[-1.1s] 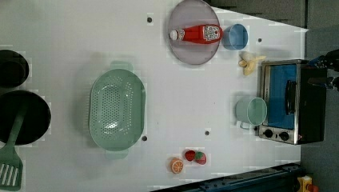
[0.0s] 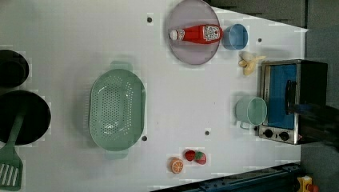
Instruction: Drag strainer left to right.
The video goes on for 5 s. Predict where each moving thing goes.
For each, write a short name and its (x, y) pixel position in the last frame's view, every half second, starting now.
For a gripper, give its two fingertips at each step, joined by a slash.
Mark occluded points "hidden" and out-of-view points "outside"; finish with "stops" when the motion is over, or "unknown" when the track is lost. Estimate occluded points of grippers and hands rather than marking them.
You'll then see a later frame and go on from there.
green oval strainer: (117, 110) (117, 110) (117, 110) (125, 113) (139, 119) (130, 136) (122, 148) (120, 150) stops
robot gripper: (290, 108)/(302, 128) (188, 107)/(209, 128) (156, 98)/(168, 124) (149, 93)/(157, 120) (146, 98)/(154, 123) (163, 94)/(167, 118) (180, 91)/(182, 114) (199, 90)/(199, 112) (211, 92)/(212, 114) (224, 94)/(225, 115) (234, 94)/(235, 115)

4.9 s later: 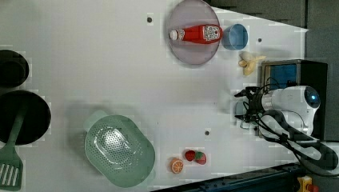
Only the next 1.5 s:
robot gripper: (234, 95)/(235, 116) (239, 93)/(244, 113) (272, 93)/(282, 114) (307, 91)/(317, 115)

